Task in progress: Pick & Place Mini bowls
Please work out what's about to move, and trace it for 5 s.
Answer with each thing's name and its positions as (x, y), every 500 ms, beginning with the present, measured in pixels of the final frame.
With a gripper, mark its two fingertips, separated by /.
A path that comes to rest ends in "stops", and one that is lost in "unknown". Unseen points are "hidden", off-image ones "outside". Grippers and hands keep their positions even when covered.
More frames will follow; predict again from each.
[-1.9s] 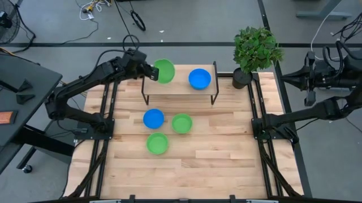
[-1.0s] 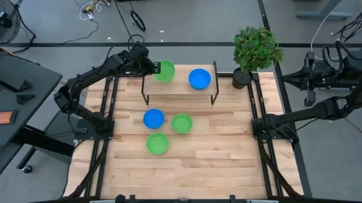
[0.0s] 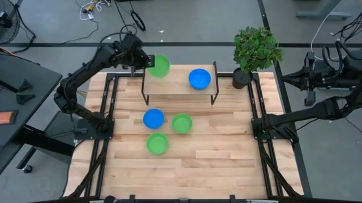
green mini bowl: (158, 66) (160, 66) (164, 72) (163, 76) stops
robot's left gripper: (149, 66)/(150, 66) (151, 66)/(151, 66) (155, 71)/(155, 71) (155, 74)/(155, 74) (154, 74)/(154, 74) (154, 74)/(154, 74) (154, 74)/(157, 75) (154, 73)/(157, 73) (153, 58)/(155, 59) (164, 70)/(166, 71) (168, 96)/(169, 98)

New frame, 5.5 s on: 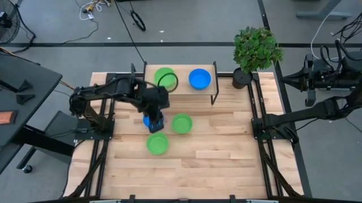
robot's left gripper: (162, 118)/(163, 121) (158, 127)/(158, 130) (165, 123)/(165, 126) (174, 122)/(175, 125) (166, 127)/(167, 130) (152, 129)/(153, 132) (143, 129)/(143, 132) (145, 123)/(144, 131) (146, 119)/(144, 127) (149, 117)/(147, 125) (150, 121)/(147, 128)

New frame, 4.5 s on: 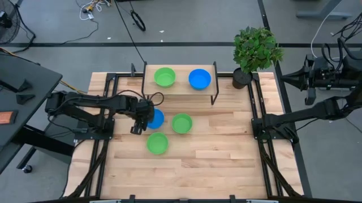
blue mini bowl: (153, 118) (153, 118) (153, 118) (153, 118) (153, 118) (153, 118) hidden hidden hidden (161, 98) (164, 81)
robot's left gripper: (149, 117)/(147, 125) (150, 121)/(147, 128) (151, 122)/(147, 129) (151, 123)/(148, 130) (150, 125)/(149, 129) (150, 126)/(149, 128) (149, 127)/(149, 128) (149, 126)/(149, 126) (151, 121)/(151, 121) (158, 111)/(157, 111) (162, 93)/(162, 93)

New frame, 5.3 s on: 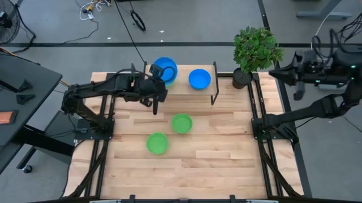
blue mini bowl: (165, 70) (171, 54) (176, 53) (182, 50) (187, 46) (188, 48) (189, 49) (190, 50) stops
robot's left gripper: (161, 82)/(161, 82) (168, 65)/(168, 65) (170, 61)/(170, 61) (177, 58)/(176, 58) (182, 56)/(182, 56) (183, 57)/(183, 57) (184, 58)/(184, 59) stops
robot's right gripper: (268, 73)/(268, 73) (253, 63)/(253, 63) (248, 47)/(249, 47) (233, 48)/(233, 48) (221, 44)/(228, 40) (208, 48)/(216, 43) (202, 47)/(209, 42) (200, 50)/(207, 44) (201, 48)/(207, 44) (203, 47)/(205, 46) (204, 46)/(205, 46)

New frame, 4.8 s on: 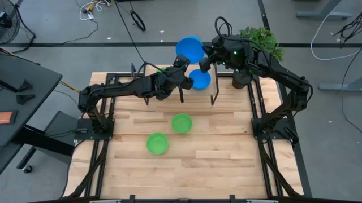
blue mini bowl: (190, 50) (190, 54) (190, 55) (195, 54) (199, 52) (200, 55) (198, 61) (198, 67) (201, 69) (201, 72) (201, 74)
robot's left gripper: (185, 59)/(185, 60) (189, 62)/(188, 64) (188, 61)/(186, 66) (188, 64)/(187, 69) (183, 67)/(184, 73) (165, 57)/(170, 65) (156, 61)/(158, 69) (156, 72)/(157, 79) stops
robot's right gripper: (204, 46)/(205, 46) (204, 47)/(204, 47) (204, 47)/(204, 47) (207, 45)/(207, 45) (212, 42)/(212, 42) (212, 48)/(212, 48) (206, 56)/(206, 56) (208, 61)/(208, 61) (210, 64)/(210, 64) (209, 68)/(209, 68) (210, 68)/(210, 68)

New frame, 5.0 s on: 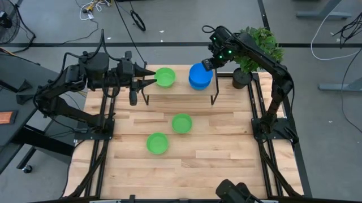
robot's right gripper: (210, 68)/(210, 68) (210, 68)/(210, 68) (209, 68)/(209, 68) (208, 68)/(208, 68) (208, 70)/(208, 70) (207, 70)/(207, 70) (206, 70)/(208, 69) (208, 70)/(210, 67) (212, 70)/(214, 67) (228, 67)/(229, 64) (242, 71)/(242, 67)

